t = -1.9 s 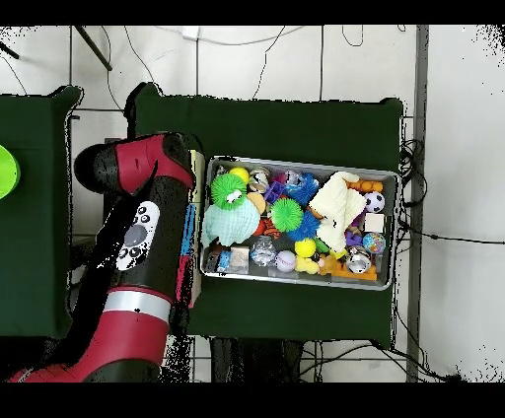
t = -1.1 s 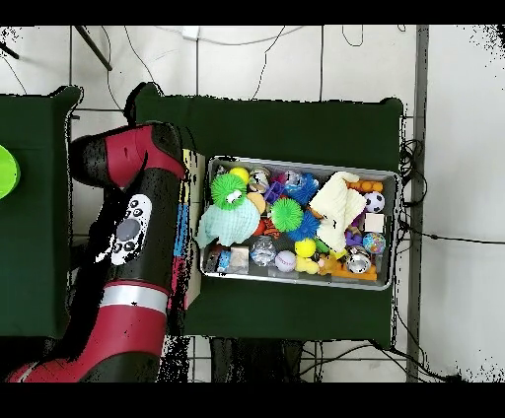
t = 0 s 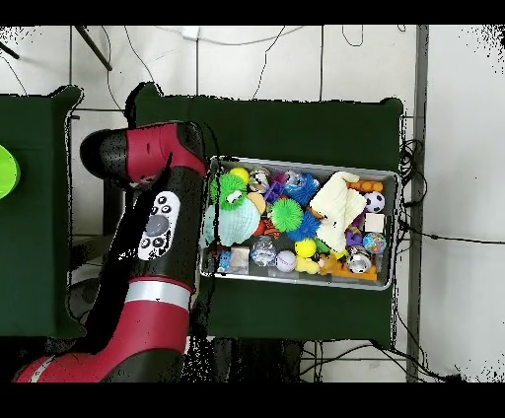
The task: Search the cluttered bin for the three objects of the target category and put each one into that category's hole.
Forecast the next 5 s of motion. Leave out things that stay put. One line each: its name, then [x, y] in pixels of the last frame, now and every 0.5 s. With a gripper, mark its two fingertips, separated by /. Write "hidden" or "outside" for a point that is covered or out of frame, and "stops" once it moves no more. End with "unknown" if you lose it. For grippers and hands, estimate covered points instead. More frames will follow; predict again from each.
gripper: [193, 183]/[193, 183] [188, 179]/[188, 180] [221, 183]/[223, 186] [240, 181]/[248, 195] [239, 183]/[247, 197] [233, 189]/[241, 202] [227, 187]/[236, 200] [220, 182]/[229, 195] [215, 181]/[224, 194] [215, 183]/[215, 183] [209, 173]/[209, 173]

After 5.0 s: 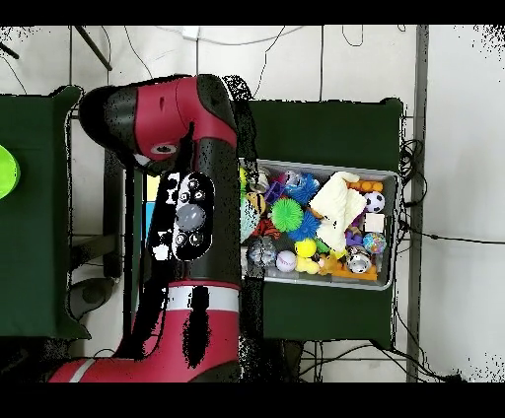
gripper: [209, 173]/[209, 173] [190, 174]/[190, 174] [171, 183]/[171, 183] [168, 184]/[168, 184] [183, 173]/[183, 173] [187, 174]/[187, 174] [185, 186]/[185, 186] [182, 185]/[182, 185] [182, 185]/[182, 185] [182, 183]/[182, 183] [178, 177]/[178, 177]

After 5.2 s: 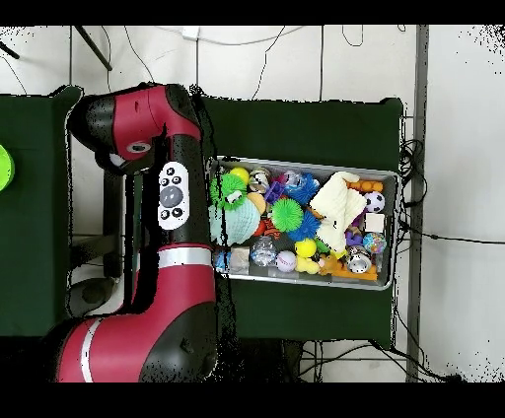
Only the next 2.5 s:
gripper: [177, 177]/[177, 177] [172, 179]/[172, 179] [170, 176]/[170, 176] [199, 172]/[199, 172] [272, 153]/[272, 153] [300, 159]/[300, 159]

